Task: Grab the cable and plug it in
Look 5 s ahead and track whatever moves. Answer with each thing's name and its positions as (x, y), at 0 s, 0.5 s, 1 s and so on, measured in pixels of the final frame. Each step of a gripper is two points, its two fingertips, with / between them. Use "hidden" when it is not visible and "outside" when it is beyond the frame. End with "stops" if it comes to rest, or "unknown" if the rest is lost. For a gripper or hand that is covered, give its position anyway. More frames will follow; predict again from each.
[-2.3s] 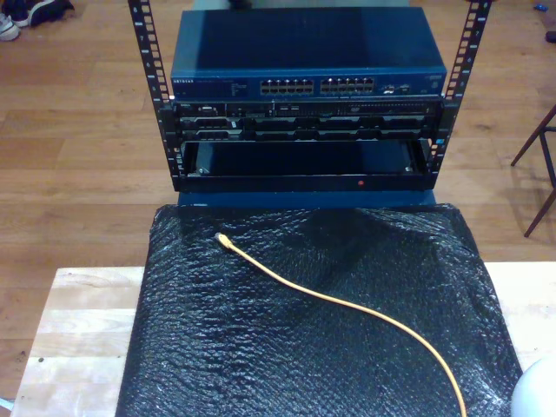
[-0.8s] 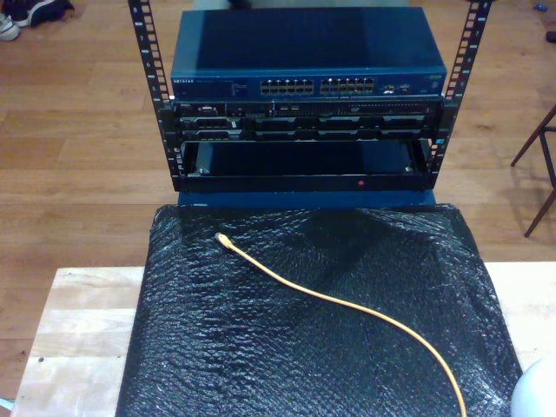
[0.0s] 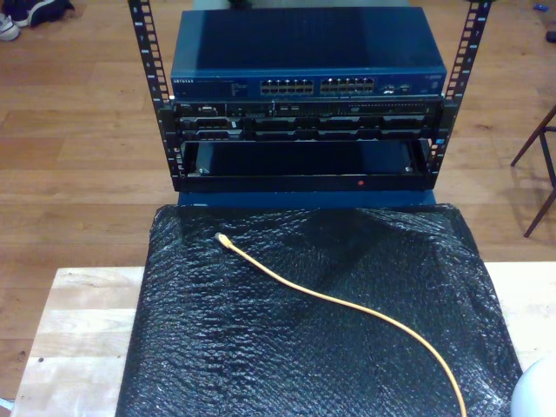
left gripper: outside outside outside outside outside outside outside (31, 385)/(0, 415) (41, 375)/(0, 415) (49, 366)/(4, 415) (51, 369)/(6, 415)
right gripper: outside outside outside outside outside outside outside outside outside (480, 153)/(493, 105) (379, 151)/(398, 103)

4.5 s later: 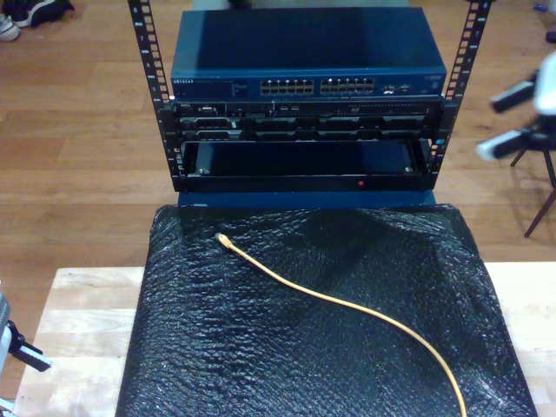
right gripper: (480, 153)/(493, 105) (379, 151)/(398, 103) (316, 189)/(339, 145) (262, 236)/(288, 198) (235, 257)/(263, 219) (222, 263)/(250, 227) (214, 265)/(244, 231) (215, 268)/(245, 237) (222, 263)/(245, 240) (227, 255)/(242, 241) (229, 252)/(239, 241)

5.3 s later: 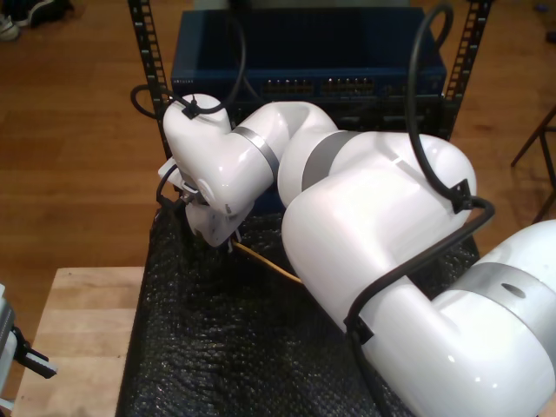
yellow ethernet cable: (361, 303) (362, 294) (384, 294) (406, 294) (427, 302) (429, 311) (421, 312) (411, 310) (408, 307) stops
left gripper: (56, 372)/(9, 415) (58, 373)/(10, 415) (107, 343)/(72, 398) (155, 314)/(133, 379) (214, 257)/(198, 320) (250, 202)/(239, 260) (281, 195)/(268, 253) (287, 203)/(273, 259) (290, 212)/(280, 256) (290, 212)/(281, 251) (289, 212)/(283, 246)
right gripper: (230, 251)/(239, 241) (233, 240)/(241, 228) (259, 246)/(264, 233) (284, 252)/(288, 237) (316, 255)/(319, 237) (323, 263)/(324, 242) (314, 259)/(314, 238) (303, 253)/(303, 232) (300, 247)/(301, 226) stops

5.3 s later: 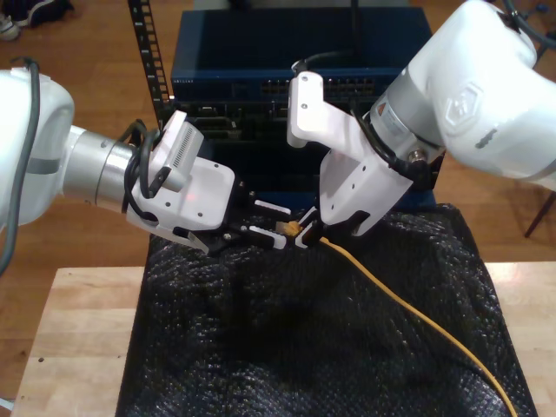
yellow ethernet cable: (408, 307) (408, 307) (408, 307) (410, 304) (415, 298) (409, 304) (405, 297) (402, 290) (401, 291) (398, 291) (394, 290)
left gripper: (289, 212)/(284, 242) (289, 215)/(284, 239) (289, 218)/(285, 237) (288, 219)/(285, 235) (289, 217)/(285, 235) (288, 217)/(285, 233) (280, 209)/(274, 224) (270, 201)/(264, 214) (265, 202)/(259, 214) (259, 200)/(253, 210) (253, 196)/(247, 206)
right gripper: (299, 245)/(301, 224) (299, 245)/(301, 224) (299, 245)/(301, 224) (301, 244)/(302, 222) (311, 238)/(309, 206) (318, 235)/(318, 174) (325, 217)/(323, 147) (331, 217)/(323, 138) (309, 241)/(293, 156) (290, 237)/(272, 148) (278, 232)/(259, 142)

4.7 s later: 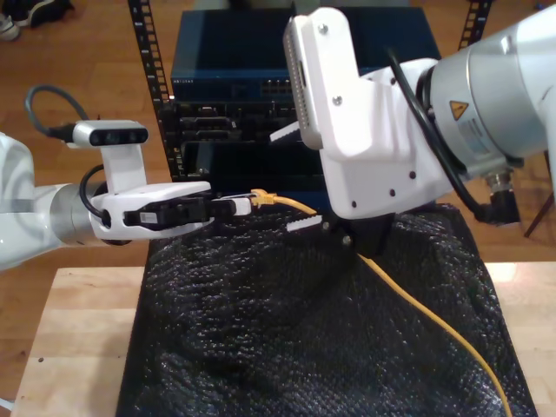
yellow ethernet cable: (396, 288) (392, 291) (388, 292) (384, 295) (384, 292) (385, 289) (387, 286) (388, 283) (392, 276) (391, 275) (397, 268)
right gripper: (288, 228)/(271, 138) (271, 235)/(251, 145) (270, 234)/(251, 148) (267, 242)/(247, 159) (263, 232)/(249, 163) (260, 225)/(249, 166) (257, 221)/(248, 168) (255, 216)/(248, 171) (253, 211)/(248, 175) (253, 208)/(248, 175) (251, 203)/(248, 180)

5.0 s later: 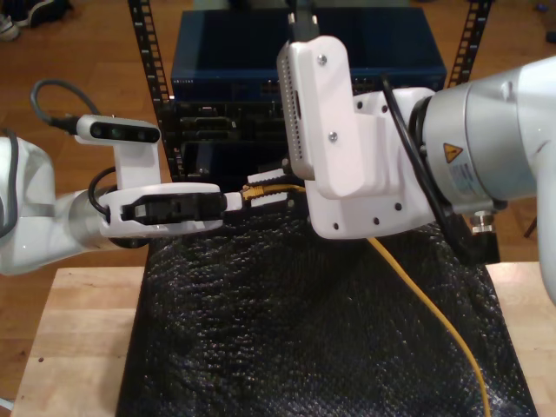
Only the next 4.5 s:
yellow ethernet cable: (397, 268) (397, 265) (396, 262) (432, 258) (468, 255) (504, 252) (506, 256) (508, 262) (509, 269) (510, 276)
left gripper: (244, 194)/(241, 202) (235, 195)/(220, 200) (226, 196)/(200, 199) (212, 207)/(188, 222) (199, 218)/(177, 245) (185, 228)/(165, 268) (67, 299)/(47, 343) outside outside outside
right gripper: (251, 203)/(248, 180) (252, 199)/(250, 176) (254, 195)/(251, 172) (304, 189)/(303, 168) (354, 182)/(354, 164) (404, 176)/(406, 160) (410, 185)/(413, 169) (413, 194)/(416, 178) (415, 202)/(417, 187) (416, 211)/(419, 195)

